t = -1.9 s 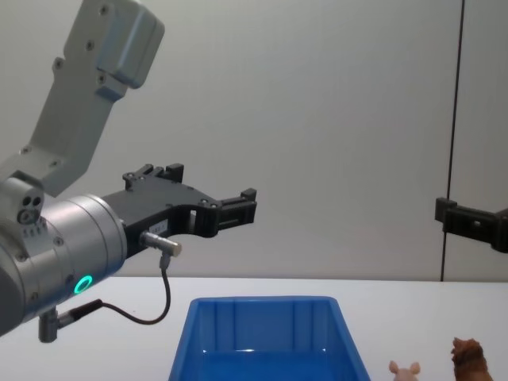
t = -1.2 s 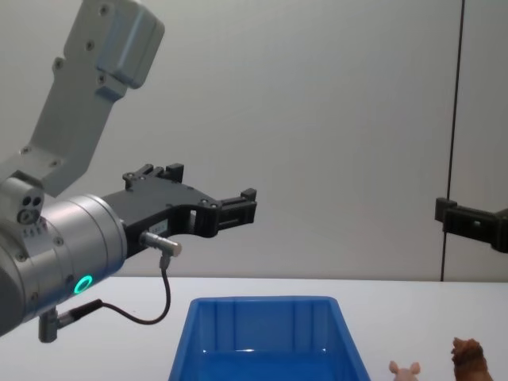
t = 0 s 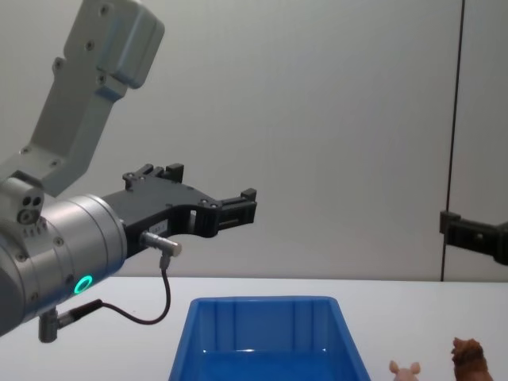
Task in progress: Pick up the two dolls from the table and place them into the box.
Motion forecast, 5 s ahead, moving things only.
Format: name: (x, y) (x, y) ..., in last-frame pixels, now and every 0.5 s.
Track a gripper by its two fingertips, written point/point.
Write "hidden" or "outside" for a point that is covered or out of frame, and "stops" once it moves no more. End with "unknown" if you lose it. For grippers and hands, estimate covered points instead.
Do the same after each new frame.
brown toy lion: (473, 368) (473, 368) (473, 368) (473, 368) (473, 368) (477, 362) (466, 322) (414, 283) (364, 302) (329, 351) (313, 363)
robot's right gripper: (440, 223)/outside (454, 275)/outside (459, 333)/outside outside outside outside (471, 355)/(492, 350) (418, 306)/(437, 301) (338, 305)/(356, 300) (290, 319)/(322, 309) (289, 312)/(347, 295)

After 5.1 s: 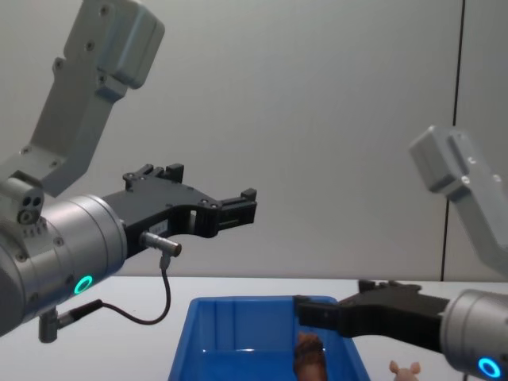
pink toy pig: (405, 376) (405, 376) (405, 376) (405, 376) (405, 376) (405, 376) (415, 368) (406, 341) (352, 302) hidden hidden
robot's right gripper: (296, 310)/(357, 292) (347, 323)/(414, 305) (386, 366)/(457, 349) outside/(468, 378) outside outside outside (407, 352)/(434, 345) (352, 305)/(378, 298) (271, 317)/(301, 309) (242, 337)/(301, 320)

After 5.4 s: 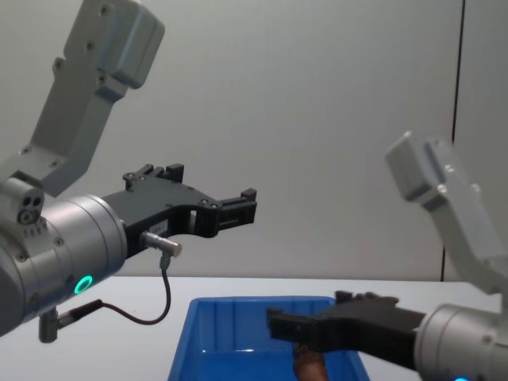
robot's left gripper: (177, 171)/(245, 195) (177, 171)/(245, 195) (176, 171)/(244, 195) (150, 184)/(220, 205) (106, 230)/(179, 244) (70, 307)/(145, 316) (42, 362)/(118, 374) outside outside outside outside
robot's right gripper: (269, 321)/(334, 304) (340, 299)/(407, 286) (401, 304)/(472, 293) (423, 307)/(495, 297) (429, 307)/(502, 298) stops

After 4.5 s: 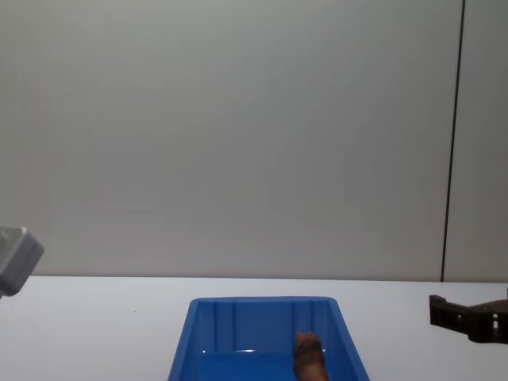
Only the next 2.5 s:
blue ball: hidden (102, 379) (121, 358) (167, 275) (231, 296) (276, 364)
robot's left gripper: outside outside (111, 340)/(123, 343) (155, 258)/(163, 260) (220, 207)/(237, 213) (259, 189)/(304, 208)

